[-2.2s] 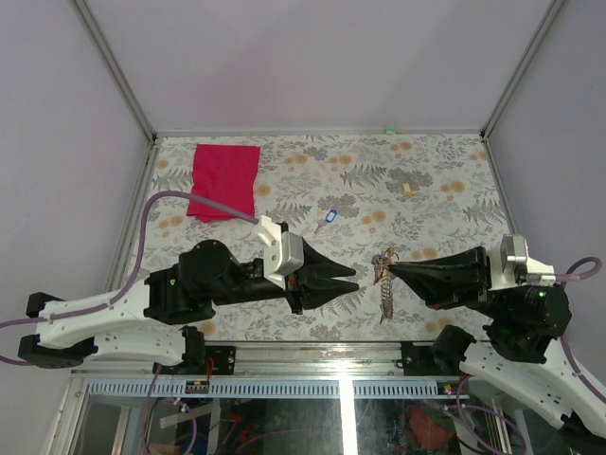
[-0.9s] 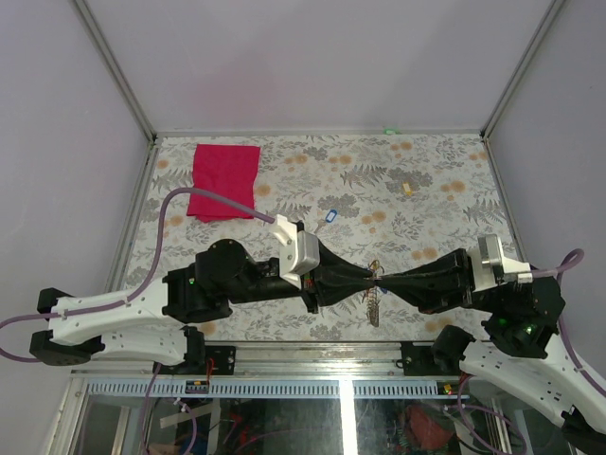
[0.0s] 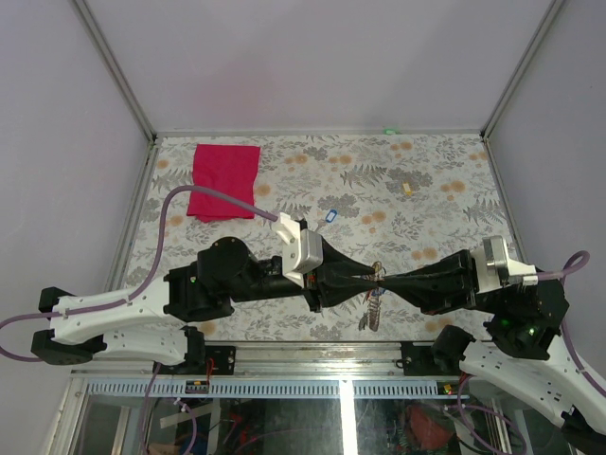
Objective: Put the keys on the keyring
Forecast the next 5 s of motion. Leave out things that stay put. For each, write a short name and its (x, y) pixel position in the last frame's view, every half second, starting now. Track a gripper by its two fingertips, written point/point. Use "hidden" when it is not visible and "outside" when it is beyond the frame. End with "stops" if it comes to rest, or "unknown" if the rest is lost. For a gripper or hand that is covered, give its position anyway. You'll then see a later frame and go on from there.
large keyring with tagged keys: (375, 296) (376, 296) (377, 296) (376, 297) (374, 297) (369, 296) (357, 296) (354, 299) (354, 301) (354, 300) (361, 304)
robot's left gripper: (377, 273)/(379, 284) (376, 274)/(378, 288) (377, 278)/(378, 285) (381, 283)/(381, 285) (376, 283)/(376, 284) (369, 280)/(370, 281) (356, 281)/(356, 283) (351, 286)/(352, 287) (352, 287)/(352, 288) (351, 286)/(352, 291) (347, 284)/(348, 293)
robot's right gripper: (380, 279)/(380, 279) (383, 279)/(383, 279) (382, 279)/(382, 279) (382, 279)/(382, 279) (384, 281)/(384, 274) (395, 285)/(397, 271) (375, 295)/(376, 279) (360, 294)/(360, 279) (356, 289)/(356, 284) (358, 289)/(358, 289) (364, 290)/(364, 290)

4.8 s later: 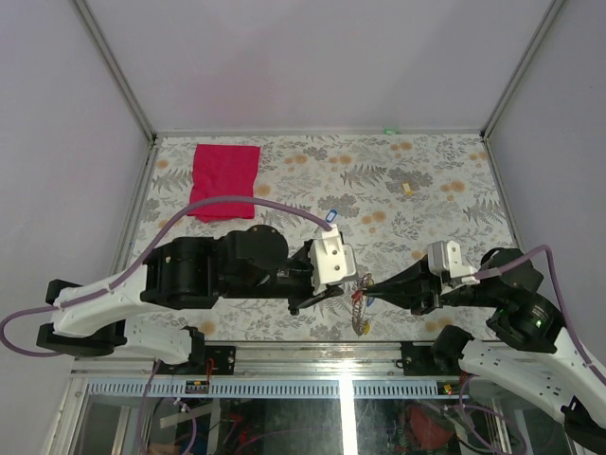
large keyring with tagged keys: (361, 304) (361, 302) (362, 304) (367, 306) (368, 304) (374, 302) (378, 299) (381, 299) (381, 304) stops
robot's left gripper: (343, 284)/(344, 290) (354, 286)/(356, 295) (360, 286)/(361, 294) (363, 291)/(363, 293) (366, 292)/(366, 293) (372, 291)/(372, 292) (376, 290)/(376, 292) (364, 283)/(365, 289) (373, 278)/(375, 292) (380, 282)/(382, 296) (384, 291)/(384, 293)
robot's right gripper: (363, 290)/(363, 290) (369, 289)/(369, 289) (369, 291)/(369, 291) (371, 291)/(371, 291) (375, 291)/(375, 291) (383, 288)/(383, 288) (383, 281)/(383, 281) (389, 281)/(389, 281) (388, 287)/(388, 287) (386, 289)/(386, 289) (384, 290)/(384, 290)

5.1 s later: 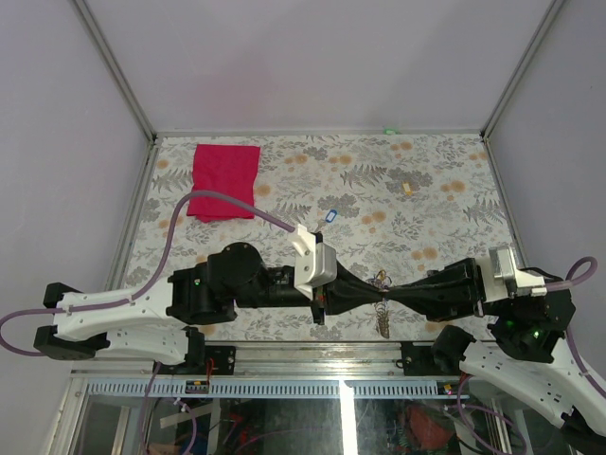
large keyring with tagged keys: (382, 304) (376, 304) (364, 305) (355, 302) (359, 303) (364, 303) (368, 304) (373, 300) (372, 288) (377, 269) (376, 254)
robot's left gripper: (384, 292)/(384, 293) (381, 291)/(381, 292) (363, 290)/(364, 291) (354, 290)/(354, 291) (353, 291)/(353, 293) (343, 287)/(345, 297) (346, 284)/(348, 296) (360, 279)/(363, 292) (366, 276)/(368, 288) (362, 259)/(370, 277) (360, 251)/(377, 275)
robot's right gripper: (384, 290)/(384, 290) (398, 294)/(399, 279) (382, 297)/(382, 283) (362, 298)/(361, 285) (357, 292)/(357, 292) (362, 293)/(362, 293) (378, 290)/(378, 290) (380, 287)/(380, 287) (375, 279)/(375, 279) (384, 251)/(384, 251) (382, 240)/(382, 240)

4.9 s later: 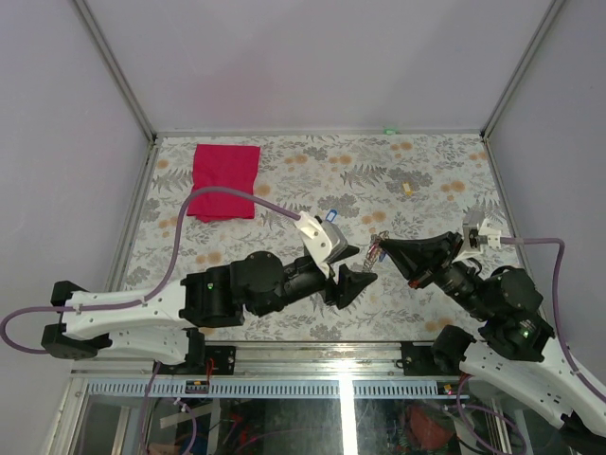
large keyring with tagged keys: (375, 253) (380, 258) (379, 259) (381, 254) (381, 260) (361, 244) (328, 243) (310, 243) (297, 248) (292, 251) (292, 251)
robot's left gripper: (361, 251)/(377, 274) (355, 253)/(374, 278) (367, 248)/(387, 269) (376, 257)/(383, 264) (373, 259)/(376, 261) (350, 247)/(352, 249) (318, 245)/(319, 244) (301, 243)/(303, 242) (281, 249)/(283, 248) (254, 239)/(269, 231) (209, 220)/(240, 213)
robot's right gripper: (382, 240)/(382, 240) (392, 236)/(392, 236) (390, 235)/(390, 235) (391, 235)/(391, 235) (390, 237)/(392, 235) (401, 236)/(417, 225) (404, 238)/(420, 228) (405, 242)/(421, 233) (403, 246)/(422, 236) (397, 250)/(429, 240) (427, 250)/(460, 240)

